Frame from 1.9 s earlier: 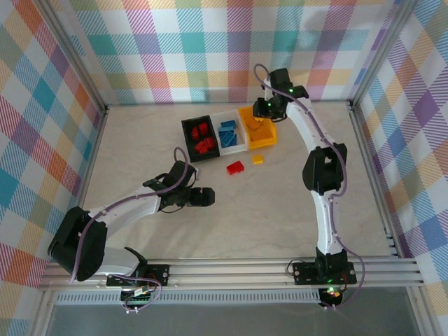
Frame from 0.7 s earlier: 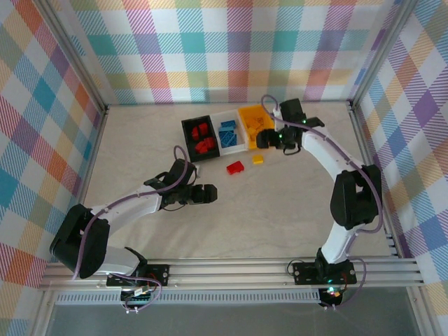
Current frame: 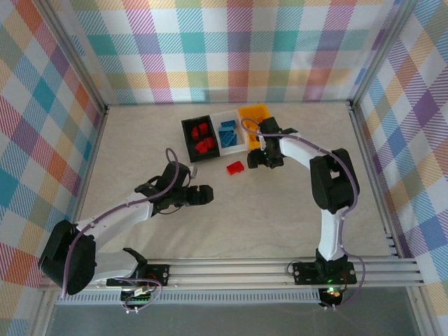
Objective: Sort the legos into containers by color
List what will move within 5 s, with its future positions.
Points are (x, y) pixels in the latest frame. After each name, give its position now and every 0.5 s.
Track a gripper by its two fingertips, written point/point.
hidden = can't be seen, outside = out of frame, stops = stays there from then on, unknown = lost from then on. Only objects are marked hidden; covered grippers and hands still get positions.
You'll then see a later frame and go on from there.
yellow lego brick: hidden (258, 160) (258, 160) (258, 158) hidden hidden hidden hidden (252, 130) stops
robot's left gripper: (194, 197)/(210, 195) (191, 198)/(209, 196) (190, 198)/(207, 196) (189, 200)/(206, 198) (189, 200)/(207, 198) (189, 200)/(206, 198) (187, 202)/(205, 200) (189, 200)/(206, 198) (181, 196)/(199, 193) (177, 199)/(194, 196) (178, 201)/(196, 198)
robot's right gripper: (252, 166)/(269, 164) (250, 160)/(265, 158) (253, 160)/(264, 158) (253, 160)/(263, 158) (254, 145)/(265, 143) (252, 121)/(263, 119) (247, 120)/(260, 118) (236, 158)/(252, 154) (225, 173)/(237, 169) (221, 171)/(233, 166) (219, 174)/(233, 169)

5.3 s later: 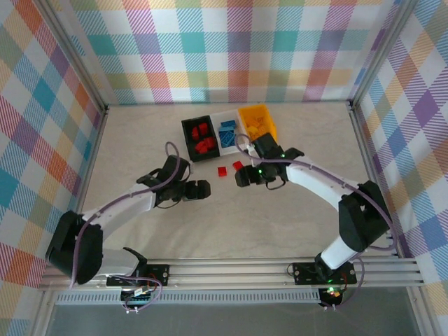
red lego brick: (222, 171) hidden hidden hidden hidden hidden hidden hidden hidden hidden (202, 134)
robot's left gripper: (190, 194)/(208, 191) (207, 183)/(225, 184) (213, 177)/(229, 179) (214, 173)/(229, 175) (217, 170)/(228, 172) (219, 170)/(226, 171) (211, 175)/(218, 176) (196, 134)/(203, 134) (195, 131)/(202, 131) (196, 129)/(205, 129) (194, 130)/(207, 129)
robot's right gripper: (238, 181)/(253, 178) (252, 196)/(267, 193) (255, 197)/(269, 195) (252, 197)/(266, 196) (252, 197)/(266, 196) (252, 197)/(267, 196) (258, 192)/(272, 190) (257, 195)/(272, 194) (257, 197)/(272, 195) stops

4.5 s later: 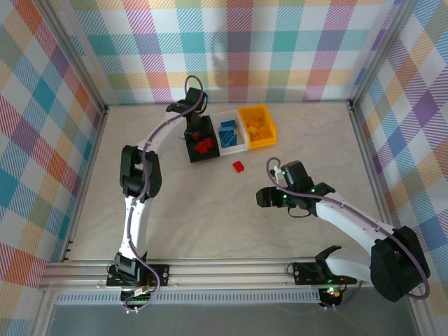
red lego brick: (239, 167) (239, 167) (239, 167) (239, 167) (239, 167) (239, 167) (239, 167) hidden hidden hidden (215, 175)
robot's left gripper: (196, 129)/(205, 129) (194, 130)/(207, 129) (191, 127)/(207, 126) (189, 178)/(204, 175) (180, 192)/(197, 190) (178, 203)/(195, 200) (175, 202)/(193, 200) stops
robot's right gripper: (258, 198)/(273, 197) (259, 199)/(273, 197) (259, 202)/(274, 201) (257, 200)/(274, 200) (247, 185)/(264, 184) (238, 168)/(253, 164) (234, 166)/(246, 160) (235, 169)/(245, 164) (235, 169)/(242, 165) (234, 172)/(242, 170) (226, 156)/(233, 154)

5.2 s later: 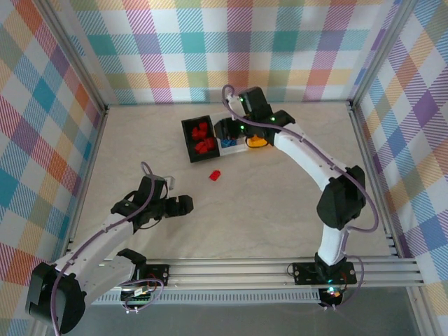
red lego brick: (215, 175) (167, 216) (160, 223) (160, 223) (161, 223) (161, 223) hidden hidden hidden hidden hidden
robot's left gripper: (173, 207)/(190, 204) (163, 204)/(183, 200) (155, 206)/(174, 200) (151, 219)/(170, 211) (151, 222)/(167, 214) (153, 223)/(167, 216) (155, 228)/(168, 220) (156, 227)/(165, 222) (159, 211)/(168, 207) (190, 130)/(198, 127) (200, 128)/(207, 126)
robot's right gripper: (215, 132)/(223, 130) (209, 144)/(216, 143) (225, 167)/(233, 166) (230, 178)/(238, 178) (233, 183)/(241, 182) (233, 184)/(241, 183) (233, 185)/(240, 183) (233, 186)/(240, 185) (235, 188)/(242, 187) (243, 198)/(250, 197) (252, 199)/(260, 198)

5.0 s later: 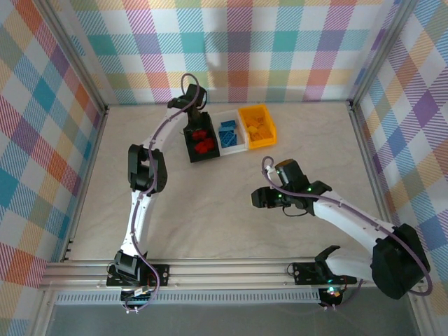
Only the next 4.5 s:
robot's left gripper: (199, 128)/(207, 127) (197, 130)/(210, 127) (193, 119)/(213, 117) (163, 146)/(190, 144) (151, 162)/(178, 162) (138, 167)/(166, 165) (137, 172)/(163, 171) (149, 167)/(173, 168) (142, 168)/(166, 167) (142, 168)/(166, 166)
robot's right gripper: (252, 199)/(260, 198) (256, 199)/(265, 198) (256, 197)/(269, 196) (260, 175)/(283, 170) (287, 159)/(313, 154) (282, 169)/(305, 162) (292, 168)/(316, 165) (292, 162)/(316, 160) stops

